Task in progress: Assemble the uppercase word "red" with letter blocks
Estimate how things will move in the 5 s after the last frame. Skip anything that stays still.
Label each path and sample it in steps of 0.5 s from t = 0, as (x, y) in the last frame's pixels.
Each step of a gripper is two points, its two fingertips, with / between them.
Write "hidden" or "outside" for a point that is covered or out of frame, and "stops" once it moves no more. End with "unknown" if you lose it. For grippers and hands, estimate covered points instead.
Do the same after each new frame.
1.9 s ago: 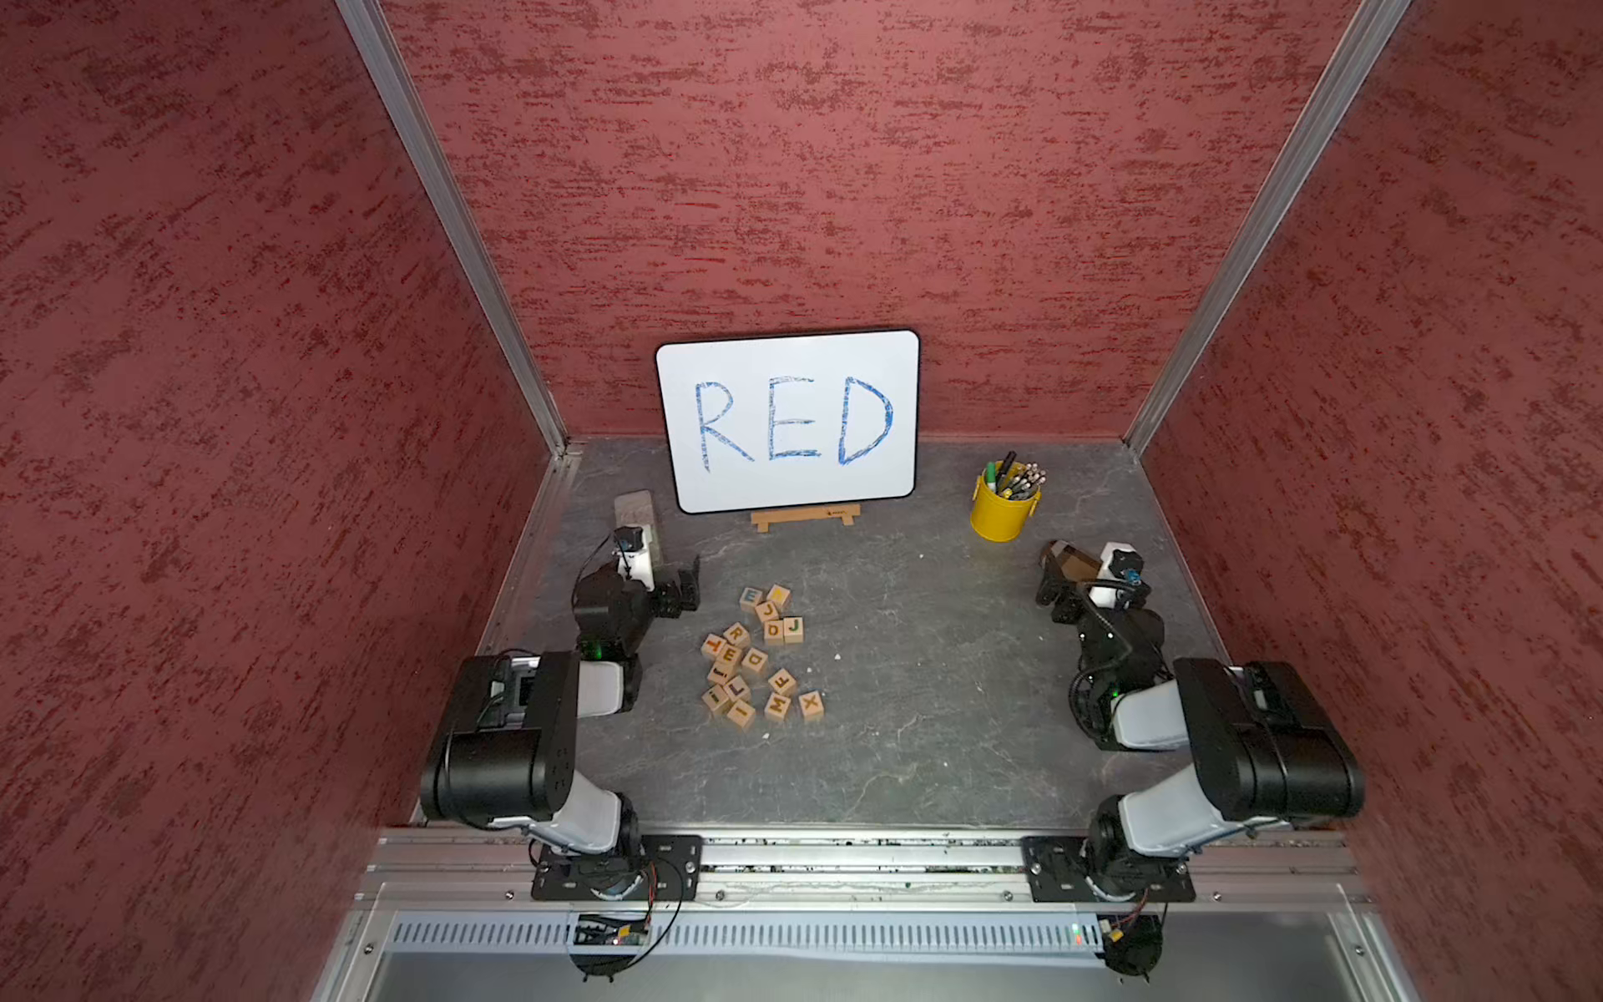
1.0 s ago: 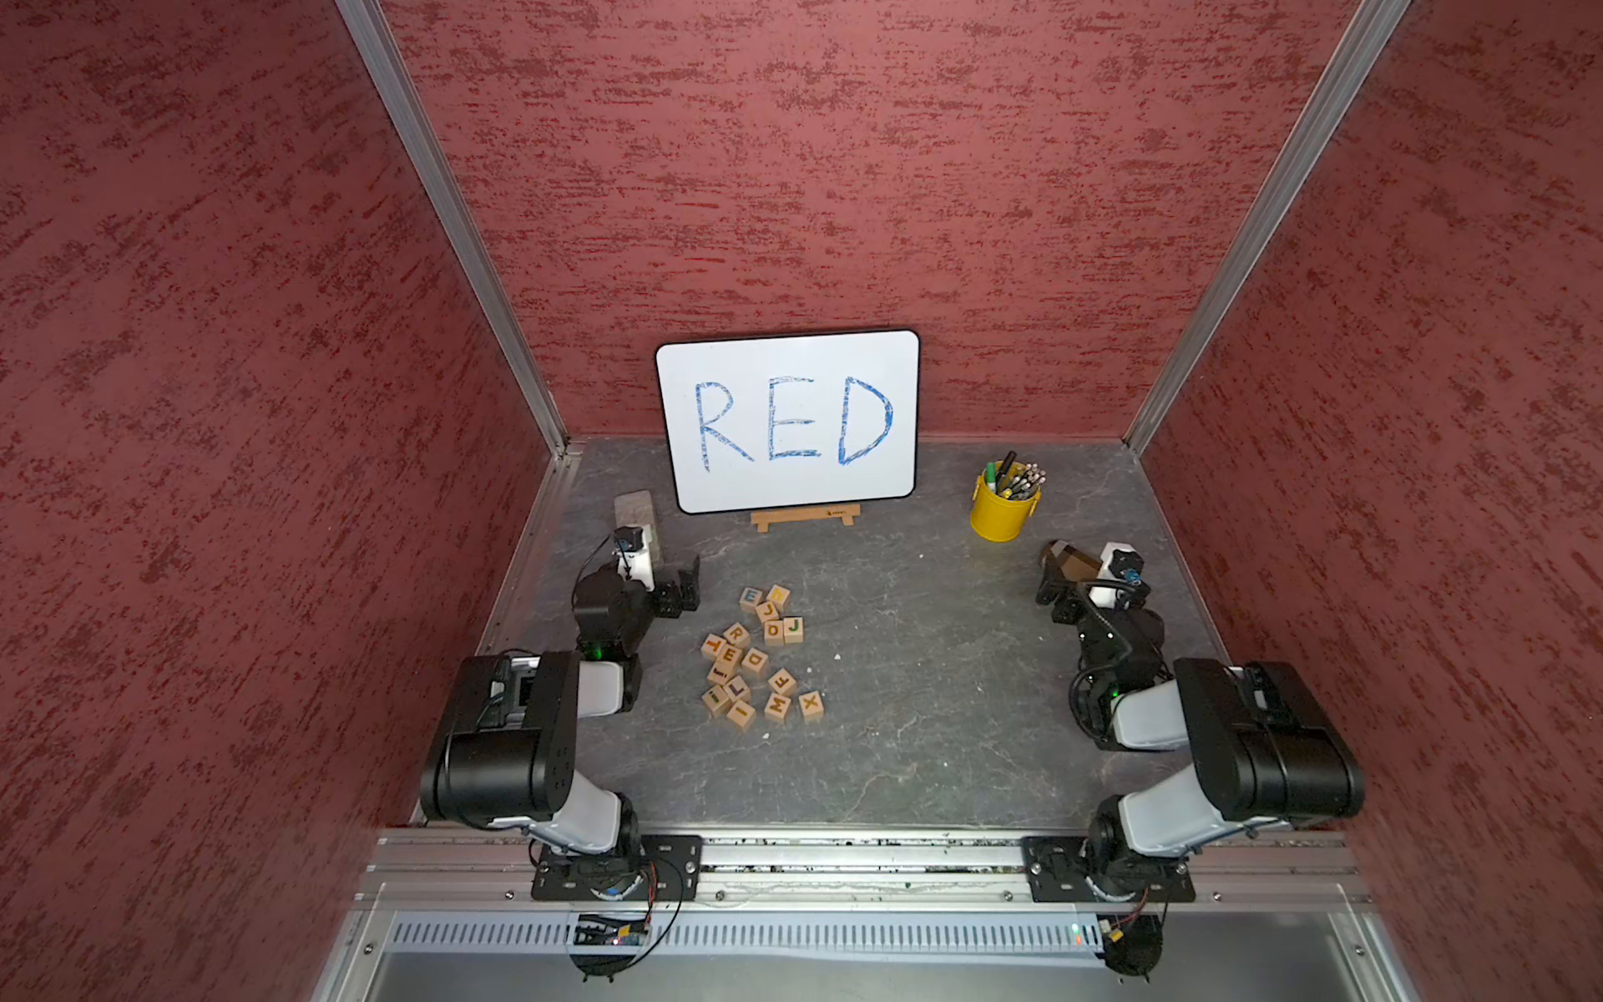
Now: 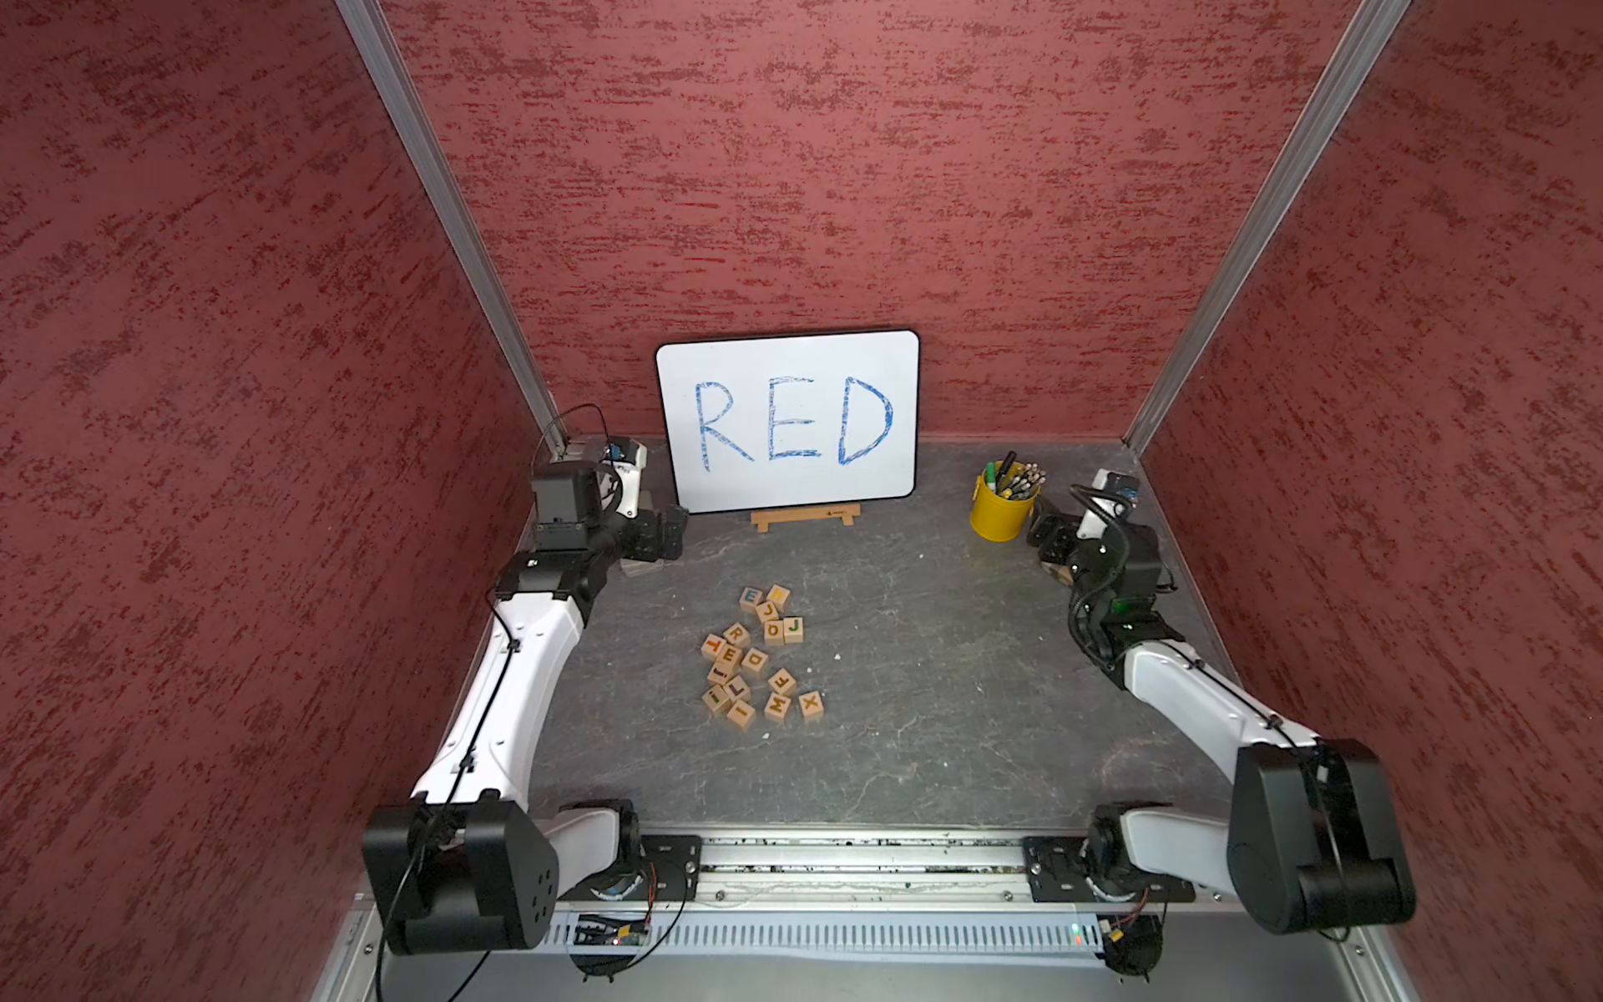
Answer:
wooden letter block R: (736, 634) (736, 634) (736, 634) (736, 634) (736, 634) (736, 634) (736, 634) (736, 634) (736, 631) (746, 613) (779, 584)
robot's left gripper: (623, 508)/(686, 516) (694, 577)/(745, 604) (713, 604)/(750, 632) (723, 618)/(750, 642) (728, 620)/(750, 640) (729, 628)/(746, 644) (734, 627)/(746, 638) (733, 628)/(746, 638) (733, 624)/(746, 634) (740, 611)/(754, 620) (780, 574)/(794, 584)
robot's right gripper: (1036, 497)/(1087, 507) (959, 551)/(1001, 553) (947, 555)/(988, 555) (938, 560)/(980, 559) (937, 562)/(979, 560) (935, 562)/(978, 561) (934, 564)/(977, 562) (919, 597)/(960, 586) (895, 631)/(935, 612) (901, 621)/(942, 602) (911, 612)/(955, 596)

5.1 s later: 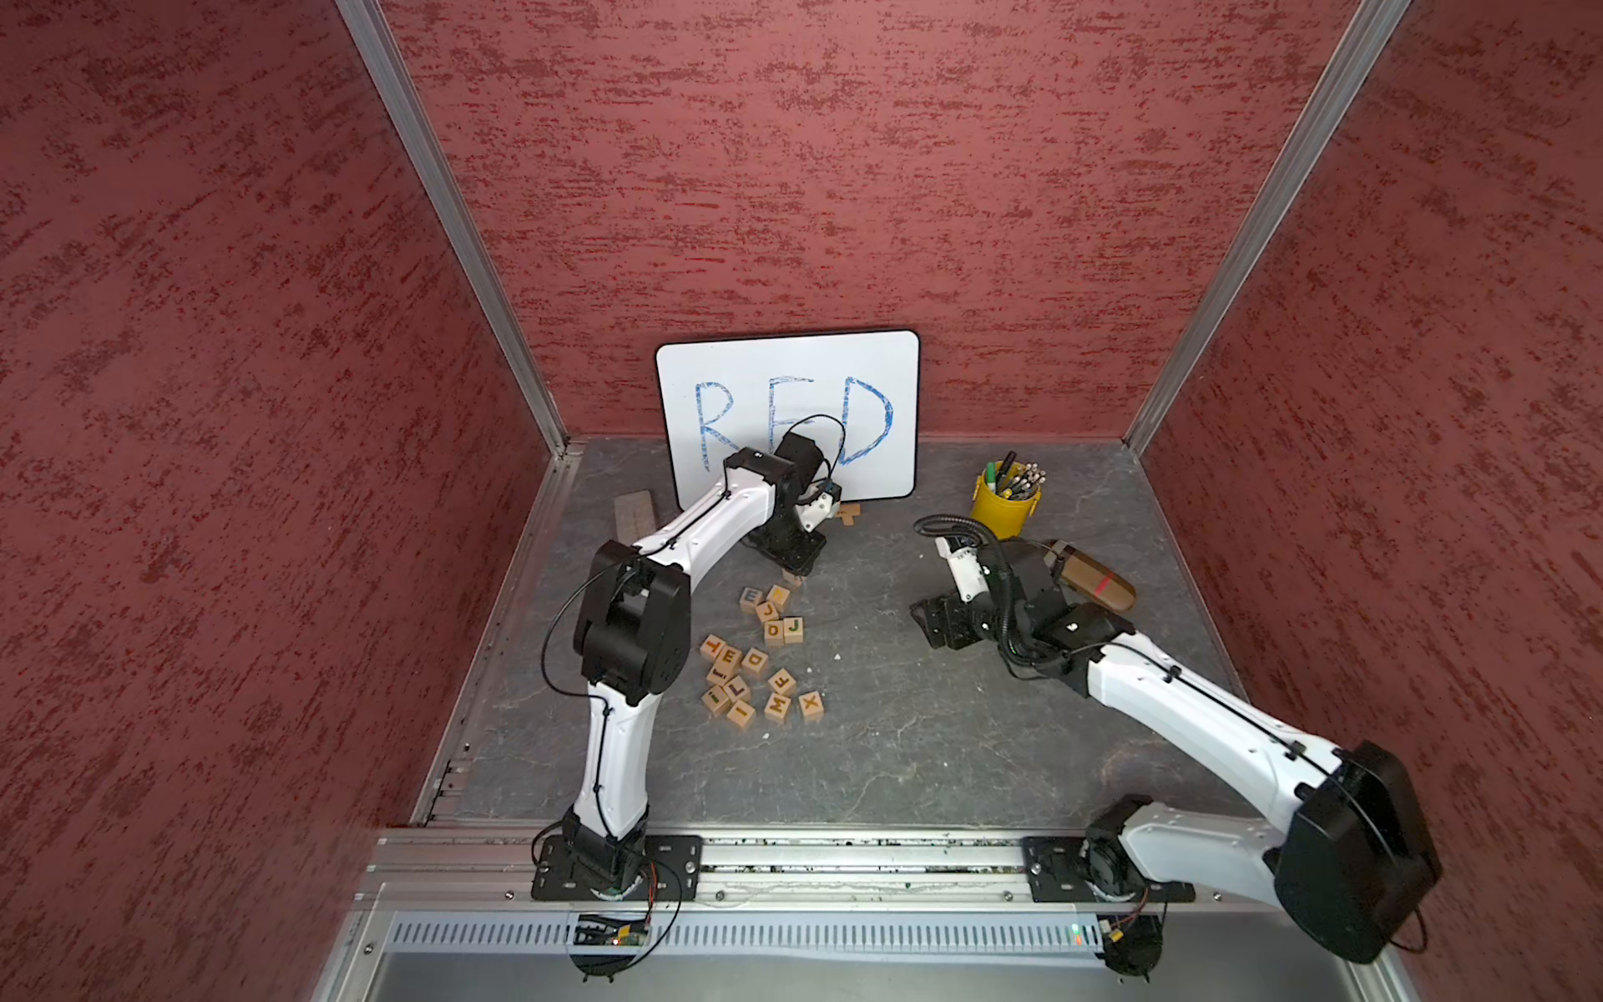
wooden letter block R: (792, 576) (837, 569) (867, 581) stops
robot's left gripper: (793, 563)/(807, 572) (839, 559)/(852, 568) (867, 570)/(880, 580) (861, 576)/(876, 584) (858, 583)/(881, 591) (854, 575)/(885, 588) (764, 563)/(810, 594) (727, 622)/(750, 656) (733, 629)/(747, 658) (704, 617)/(742, 656) (682, 590)/(730, 620)
robot's right gripper: (912, 610)/(956, 594) (921, 611)/(967, 597) (928, 622)/(975, 611) (931, 628)/(979, 616) (933, 631)/(981, 620) (934, 629)/(983, 618) (925, 622)/(972, 612) (913, 608)/(957, 597) stops

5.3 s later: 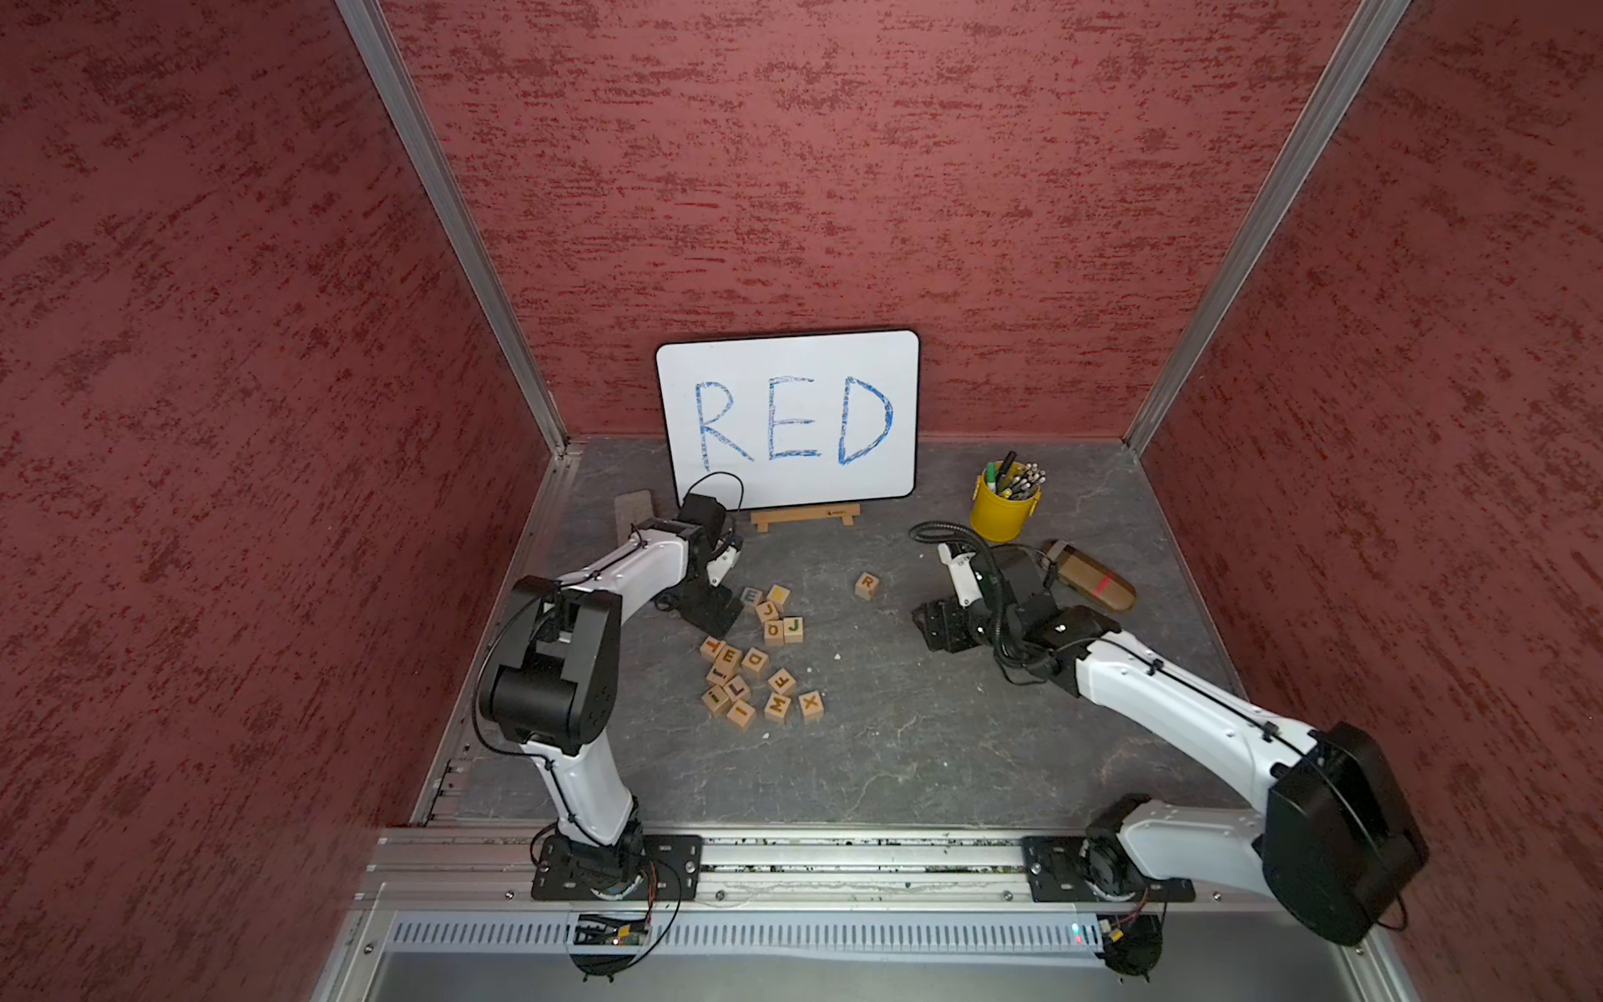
wooden letter block E: (729, 656) (729, 656) (729, 656) (729, 656) (729, 656) (726, 658) (726, 658) (729, 656) (734, 648) (757, 604) (817, 580)
robot's left gripper: (673, 601)/(721, 630) (651, 609)/(703, 635) (709, 604)/(757, 627) (715, 643)/(750, 660) (714, 645)/(745, 660) (713, 649)/(739, 661) (724, 653)/(745, 665) (725, 651)/(745, 662) (727, 652)/(742, 660) (742, 603)/(758, 611) (821, 567)/(836, 575)
robot's right gripper: (914, 616)/(958, 604) (914, 617)/(958, 605) (916, 618)/(960, 606) (917, 620)/(961, 608) (917, 622)/(961, 610) (917, 622)/(962, 610) (917, 622)/(962, 610) (917, 623)/(962, 610) (920, 621)/(965, 609) (922, 618)/(967, 607) (972, 588)/(1023, 590)

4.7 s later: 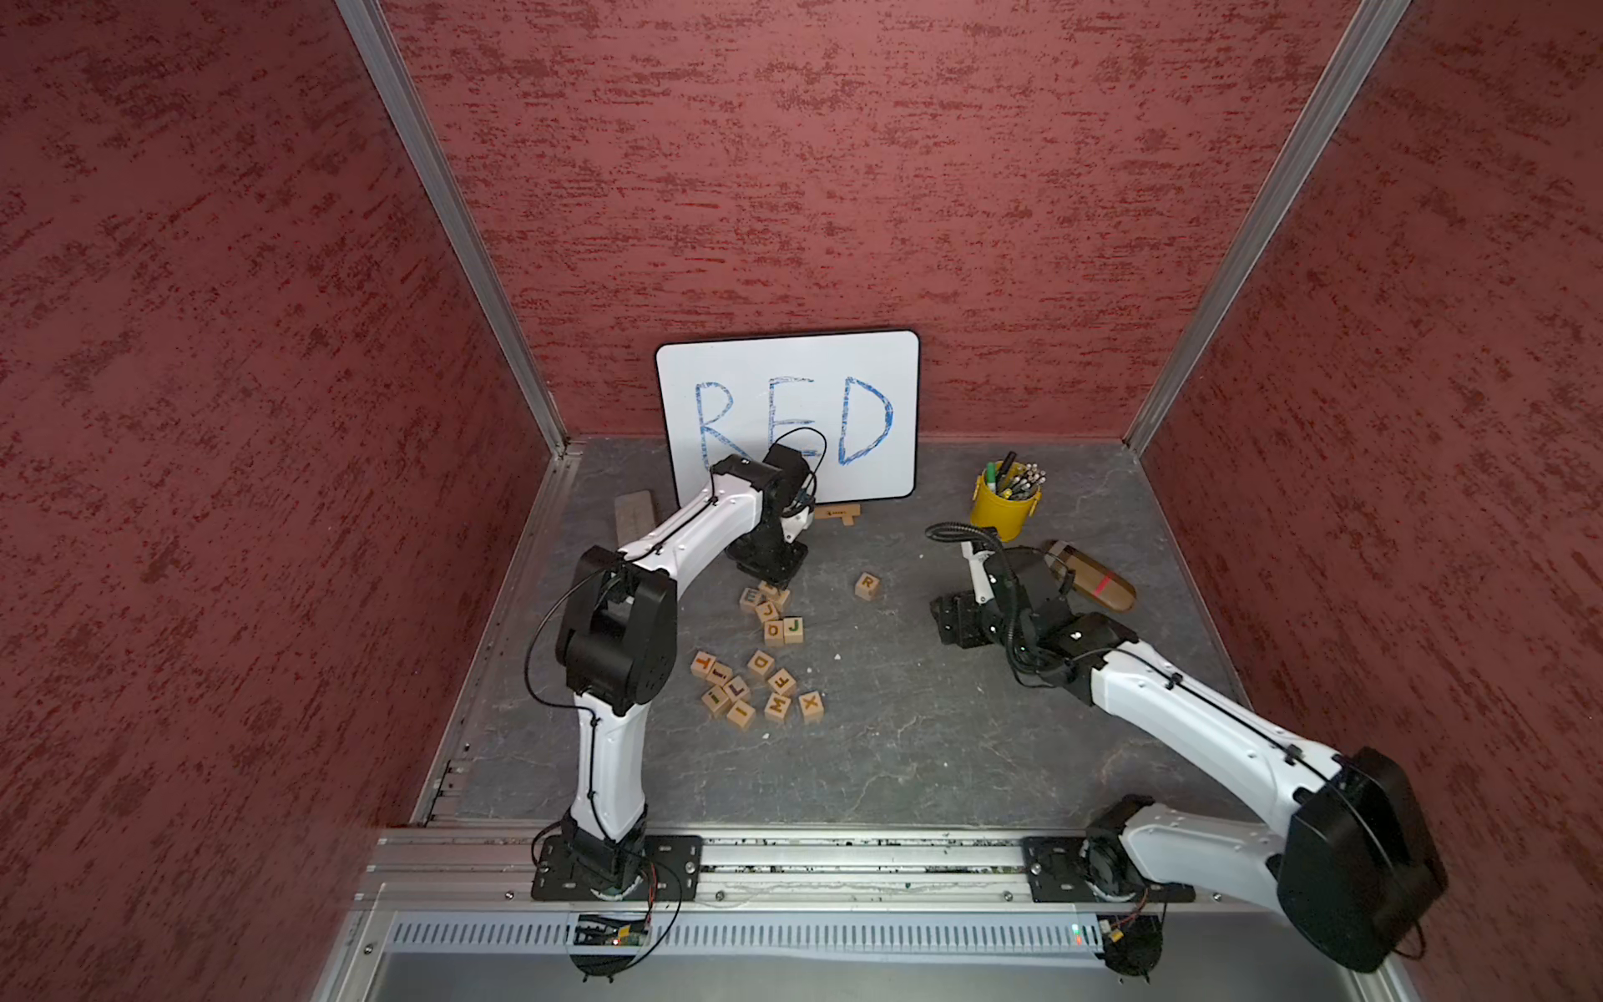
wooden letter block E: (766, 586) (852, 576) (899, 594) stops
robot's left gripper: (769, 579)/(784, 586) (854, 568)/(868, 577) (900, 585)/(913, 594) (898, 588)/(912, 598) (896, 589)/(917, 604) (913, 553)/(942, 578) (800, 547)/(838, 595) (697, 554)/(745, 587) (745, 626)/(755, 674) (772, 643)/(767, 682) (768, 654)/(760, 690)
robot's right gripper: (933, 605)/(981, 598) (983, 583)/(1035, 587) (991, 582)/(1043, 588) (991, 591)/(1044, 597) (989, 596)/(1042, 601) (992, 594)/(1045, 600) (987, 593)/(1040, 598) (937, 570)/(984, 564) (940, 592)/(987, 588) (951, 580)/(999, 577) (955, 587)/(1004, 584)

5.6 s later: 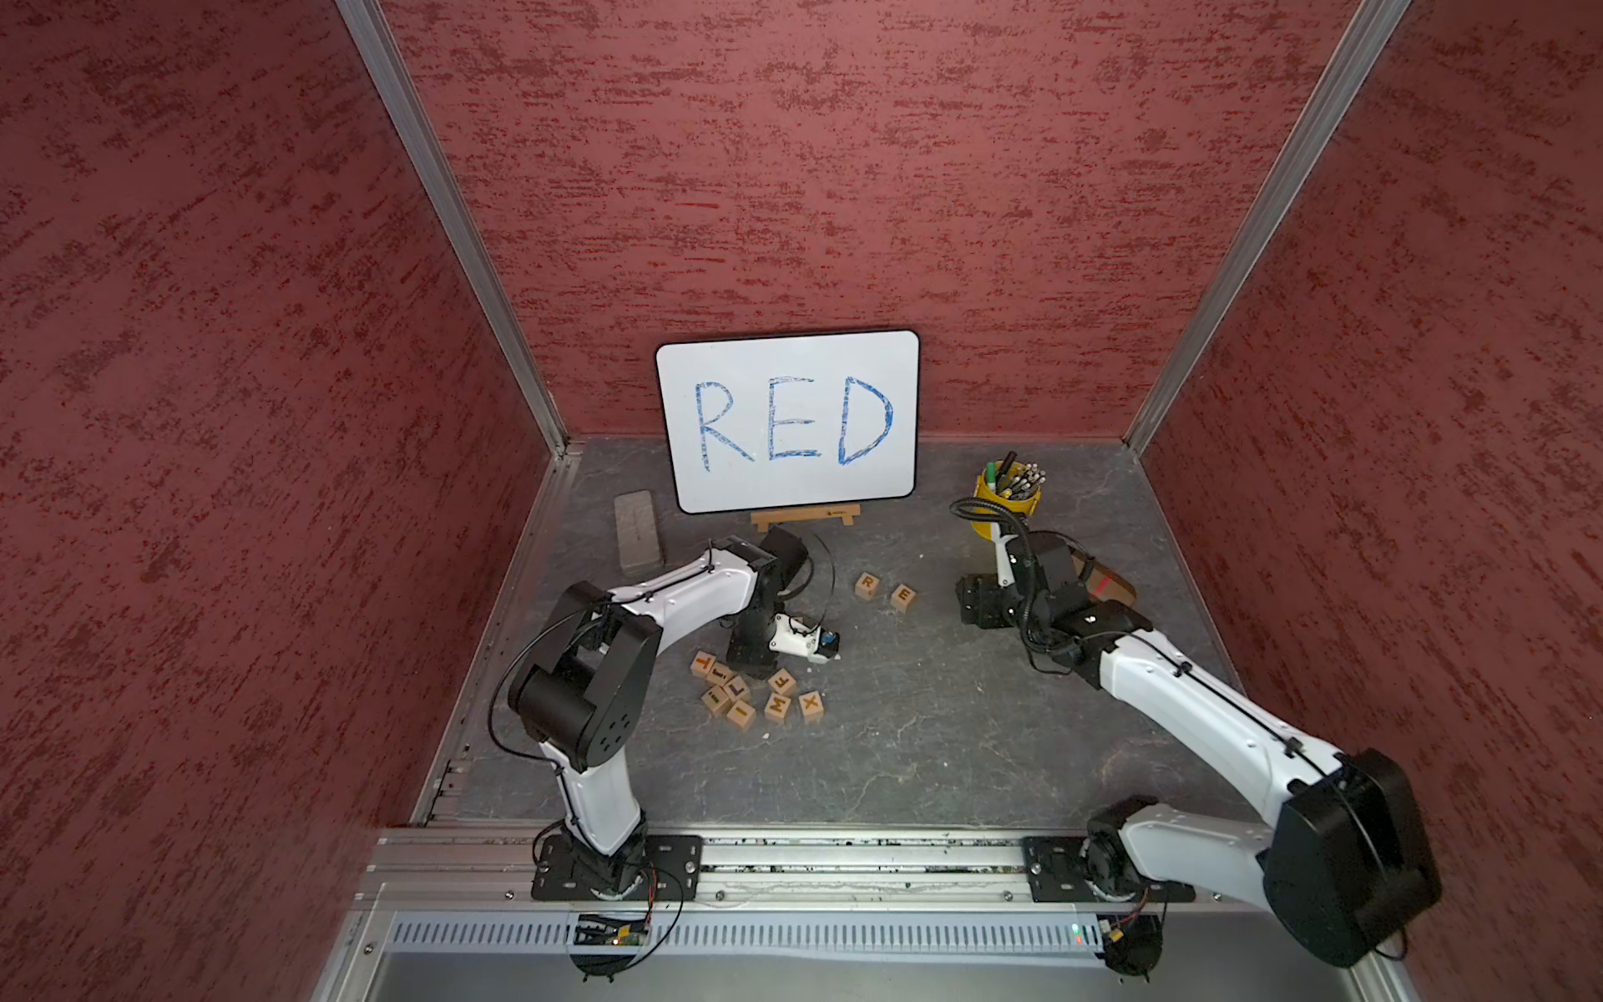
wooden letter block D: hidden hidden (776, 641) (861, 623) (932, 621) (949, 631) (949, 629) (949, 629) (949, 629) (949, 629) hidden
robot's left gripper: (765, 649)/(759, 678) (764, 656)/(761, 674) (780, 629)/(782, 647) (862, 604)/(868, 619) (929, 608)/(937, 623) (948, 620)/(956, 635) (949, 619)/(962, 641) (951, 597)/(970, 627) (871, 525)/(899, 548) (775, 514)/(806, 535) (767, 529)/(797, 548)
robot's right gripper: (959, 587)/(1008, 585) (960, 591)/(1009, 589) (973, 582)/(1023, 583) (1008, 570)/(1061, 579) (1016, 570)/(1071, 581) (1024, 583)/(1079, 595) (1024, 586)/(1079, 598) (1036, 578)/(1093, 592) (999, 566)/(1057, 571) (948, 599)/(994, 593) (929, 629)/(969, 618)

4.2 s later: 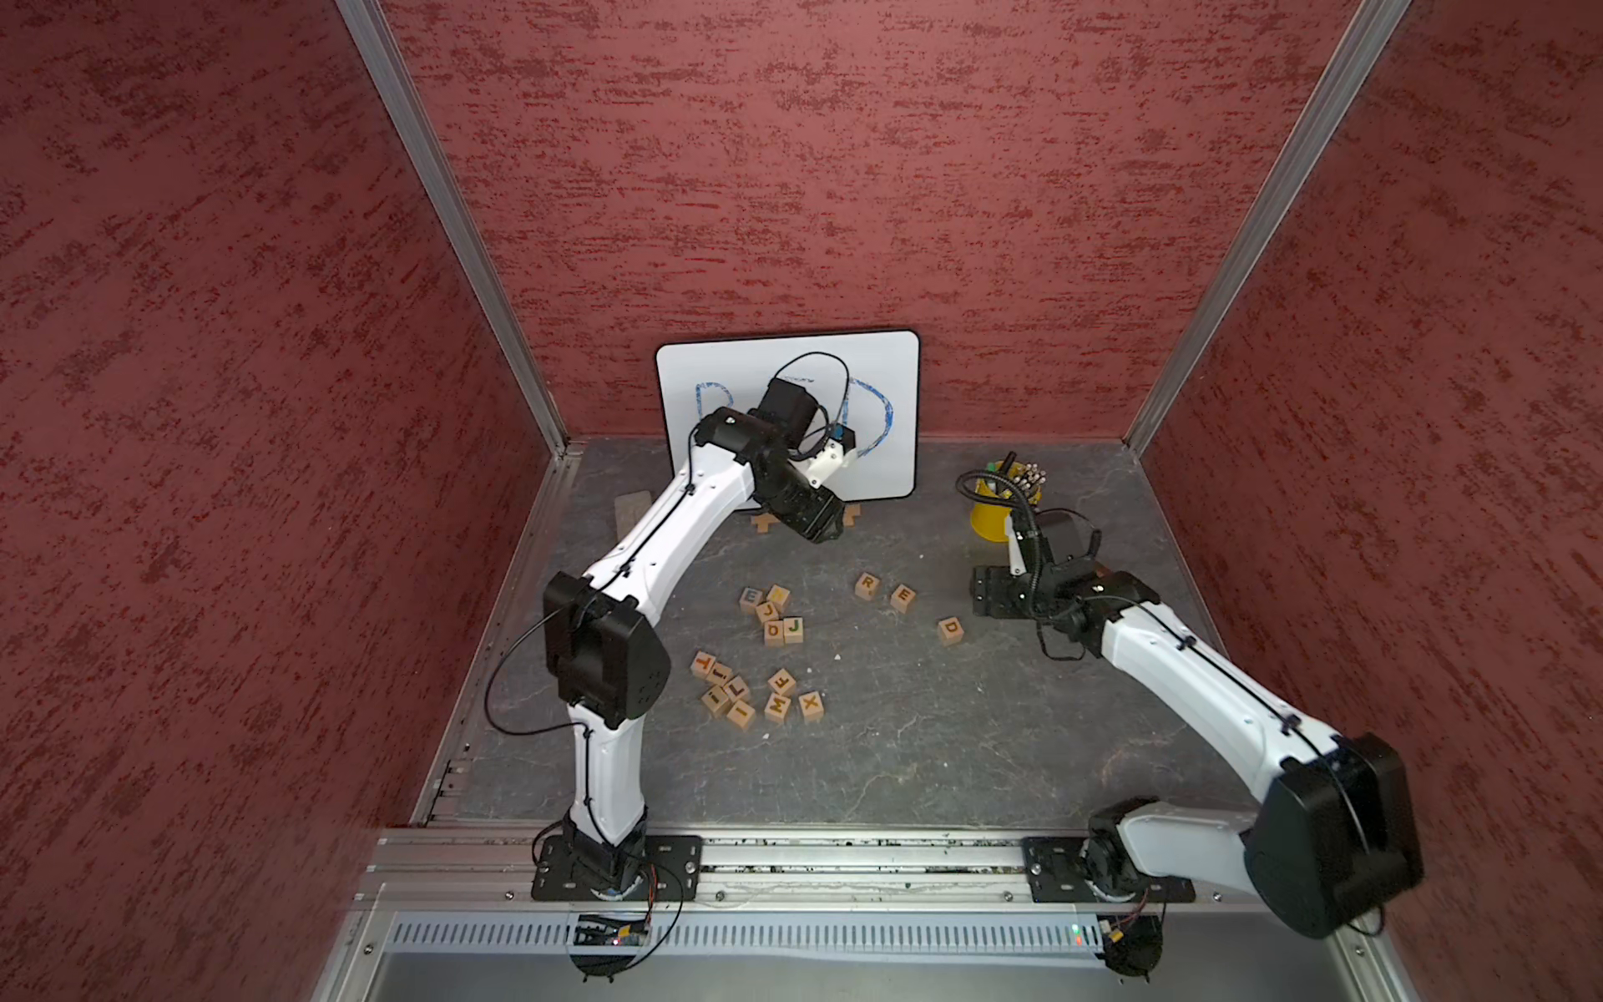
robot's left gripper: (808, 514)/(839, 534) (765, 520)/(796, 539) (765, 532)/(795, 552) (754, 538)/(785, 556) (749, 535)/(779, 554) (749, 536)/(779, 554) (735, 534)/(765, 551) (731, 535)/(761, 552) (731, 536)/(761, 553) (732, 536)/(763, 553) (746, 529)/(776, 548)
robot's right gripper: (973, 586)/(1026, 587) (940, 613)/(984, 605) (932, 636)/(966, 624) (940, 639)/(965, 630) (938, 625)/(956, 616) (936, 621)/(950, 612) (926, 610)/(938, 599) (922, 607)/(935, 597) (924, 618)/(942, 604) (920, 603)/(951, 588) (920, 604)/(953, 613)

